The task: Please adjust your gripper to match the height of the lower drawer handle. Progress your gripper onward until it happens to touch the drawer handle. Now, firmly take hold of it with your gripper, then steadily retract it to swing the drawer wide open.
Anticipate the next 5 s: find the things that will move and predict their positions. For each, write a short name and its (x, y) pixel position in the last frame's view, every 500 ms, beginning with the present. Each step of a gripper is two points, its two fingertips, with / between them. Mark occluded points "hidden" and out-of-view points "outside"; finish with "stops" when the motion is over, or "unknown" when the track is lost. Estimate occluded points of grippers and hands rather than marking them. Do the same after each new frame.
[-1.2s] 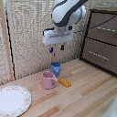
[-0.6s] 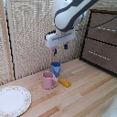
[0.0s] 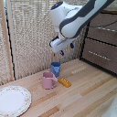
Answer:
brown fabric drawer: (102, 56) (102, 56) (102, 56) (102, 56) (102, 56) (102, 56) (102, 56) (102, 56) (102, 56) (101, 56) (98, 58)
gripper: (72, 48)/(63, 53) (76, 48)/(69, 55) (80, 48)/(74, 56) (84, 49)/(79, 58) (87, 54)/(84, 62) (93, 54)/(89, 62) (101, 53)/(96, 61) (105, 54)/(100, 61) (103, 56)/(100, 61) (101, 56)/(100, 57) (94, 59)/(93, 60)

